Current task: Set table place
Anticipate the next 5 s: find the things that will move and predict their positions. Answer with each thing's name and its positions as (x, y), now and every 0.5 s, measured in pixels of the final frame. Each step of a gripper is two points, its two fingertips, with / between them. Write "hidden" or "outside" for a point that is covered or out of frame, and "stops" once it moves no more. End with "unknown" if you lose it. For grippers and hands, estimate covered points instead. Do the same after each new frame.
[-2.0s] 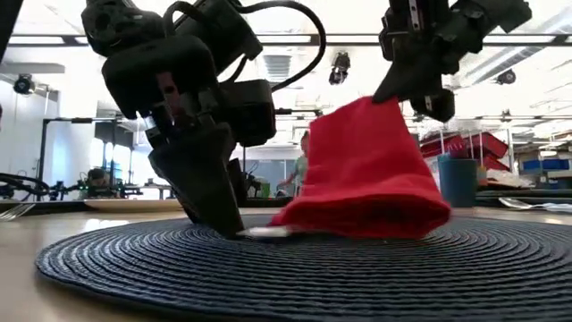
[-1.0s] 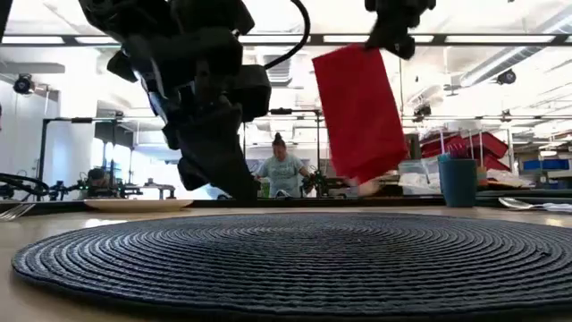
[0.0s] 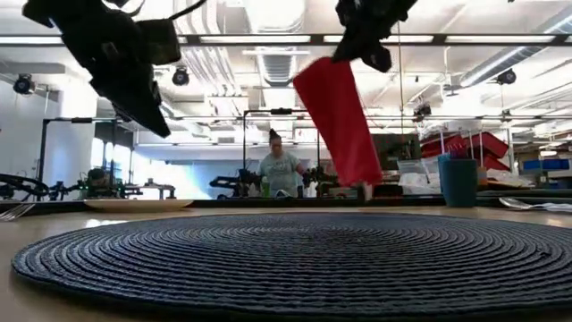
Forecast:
red cloth napkin: (342, 121) (331, 147) (320, 172) (307, 191) (294, 198) (281, 206) (281, 206) (273, 206) (210, 209) (125, 214) (116, 215)
round dark woven placemat: (331, 264) (331, 264) (331, 264) (331, 264) (331, 264) (331, 264) (331, 264) (329, 265) (341, 269) (372, 264) (386, 256)
left gripper: (164, 137)/(170, 133) (166, 141)/(173, 137) (169, 145)/(175, 142) (174, 151)/(180, 147) (182, 159)/(188, 155) (190, 167)/(197, 164) (233, 171)/(239, 168) (244, 186)/(250, 184) (174, 208)/(182, 207) (139, 193)/(147, 192) (191, 189)/(196, 186)
right gripper: (332, 59)/(337, 62) (314, 94)/(319, 97) (297, 129)/(302, 132) (285, 146)/(290, 152) (281, 135)/(286, 149) (277, 123)/(282, 147) (318, 170)/(323, 180) (352, 205)/(357, 208) (374, 216)/(381, 219) (380, 209)/(387, 211) (342, 188)/(348, 191)

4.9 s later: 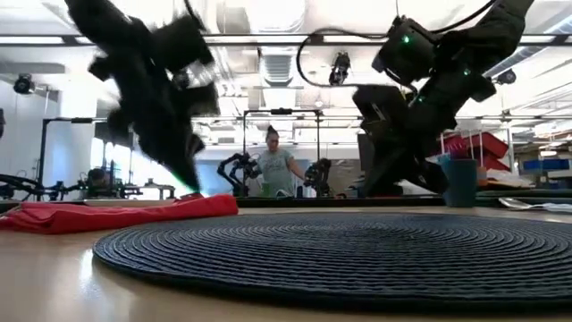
left gripper: (194, 191)/(199, 189) (179, 179)/(183, 177) (109, 198)/(116, 196) (128, 184)/(135, 182) (147, 170)/(154, 168) (162, 159)/(168, 157) (159, 160)/(166, 157) (154, 166)/(161, 164) (128, 181)/(135, 179) (105, 185)/(111, 182) (110, 189)/(116, 186)
right gripper: (363, 194)/(369, 197) (258, 162)/(264, 166) (224, 182)/(230, 186) (220, 167)/(225, 172) (215, 153)/(220, 158) (211, 141)/(216, 146) (210, 139)/(215, 145) (213, 139)/(218, 144) (210, 155)/(215, 159) (211, 176)/(217, 181) (216, 187)/(222, 192)

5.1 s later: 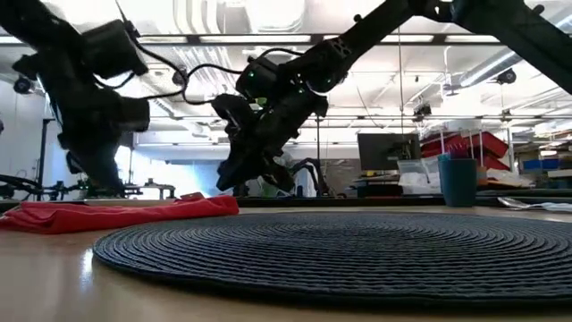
red cloth napkin: (116, 215) (116, 215) (116, 215) (116, 215) (106, 216) (71, 219) (71, 219) (71, 219) (71, 222) stops
round dark woven placemat: (386, 256) (386, 256) (386, 256) (386, 256) (389, 256) (398, 257) stops
left gripper: (117, 193)/(123, 191) (99, 204)/(106, 202) (121, 186)/(127, 183) (162, 200)/(169, 198) (145, 206)/(152, 205) (97, 205)/(104, 204) (83, 189)/(89, 188) (29, 194)/(33, 192) (0, 215)/(1, 212) (18, 213)/(20, 210) (46, 197)/(51, 194)
right gripper: (216, 187)/(222, 191) (216, 203)/(223, 206) (220, 198)/(226, 200) (229, 201)/(235, 204) (255, 207)/(262, 211) (258, 192)/(264, 195) (238, 169)/(244, 173) (209, 164)/(215, 169) (180, 184)/(186, 188) (174, 197)/(180, 201) (180, 201)/(187, 204)

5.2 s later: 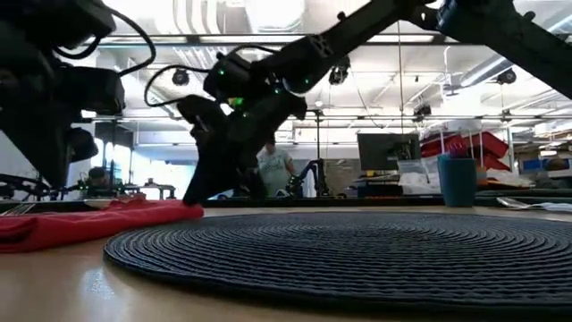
red cloth napkin: (71, 225) (71, 225) (71, 225) (71, 225) (71, 225) (71, 225) (71, 225) (71, 224) (71, 219) (72, 199) (73, 175)
left gripper: (56, 191)/(63, 188) (78, 185)/(85, 182) (97, 189)/(104, 186) (97, 190)/(104, 188) (39, 176)/(47, 174) (15, 188)/(20, 180) (2, 206)/(3, 192) (0, 227)/(0, 214) (0, 209)/(0, 204) (18, 168)/(21, 165) (41, 121)/(47, 118)
right gripper: (182, 202)/(189, 206) (177, 201)/(185, 207) (156, 191)/(163, 198) (175, 190)/(181, 195) (179, 180)/(186, 186) (192, 171)/(202, 185) (208, 162)/(223, 187) (214, 162)/(230, 187) (217, 152)/(225, 168) (233, 124)/(239, 138) (252, 90)/(257, 106)

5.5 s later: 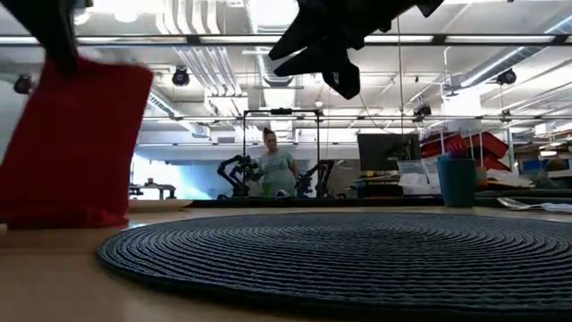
red cloth napkin: (73, 150) (92, 177) (89, 200) (91, 208) (74, 211) (45, 216) (36, 218) (32, 218) (16, 221) (4, 222) (4, 222)
left gripper: (64, 73)/(73, 71) (108, 123)/(115, 121) (123, 143)/(131, 143) (114, 162)/(121, 162) (57, 194)/(64, 192) (0, 197)/(6, 195) (0, 176)/(3, 173) (38, 200)/(47, 199) (14, 213)/(18, 211) (10, 201)/(13, 198) (26, 178)/(35, 174)
right gripper: (271, 57)/(274, 73) (274, 74)/(279, 86) (274, 90)/(280, 107) (273, 104)/(282, 118) (279, 112)/(285, 119) (279, 111)/(284, 118) (278, 108)/(284, 115) (279, 108)/(284, 115) (283, 111)/(289, 118) (288, 121)/(296, 130) (292, 134)/(303, 144)

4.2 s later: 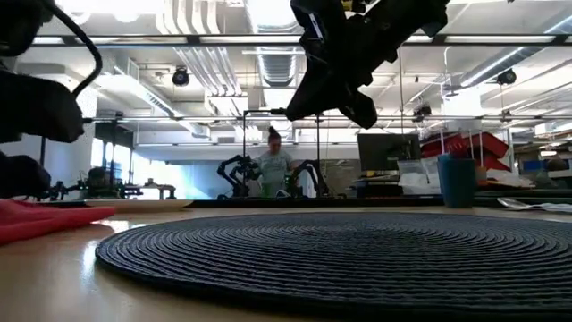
left gripper: (0, 215)/(0, 212) (16, 191)/(22, 188) (33, 168)/(44, 165) (54, 143)/(64, 140) (78, 118)/(84, 116) outside (130, 59)/(137, 56) (63, 129)/(70, 127) (8, 191)/(9, 187) (0, 207)/(0, 204) (0, 214)/(0, 211)
right gripper: (286, 114)/(291, 121) (290, 126)/(299, 135) (294, 139)/(306, 150) (286, 126)/(294, 137) (275, 108)/(278, 117) (175, 88)/(179, 93) (157, 96)/(162, 102) (219, 114)/(224, 119) (255, 113)/(260, 118) (263, 116)/(268, 120) (266, 118)/(270, 122)

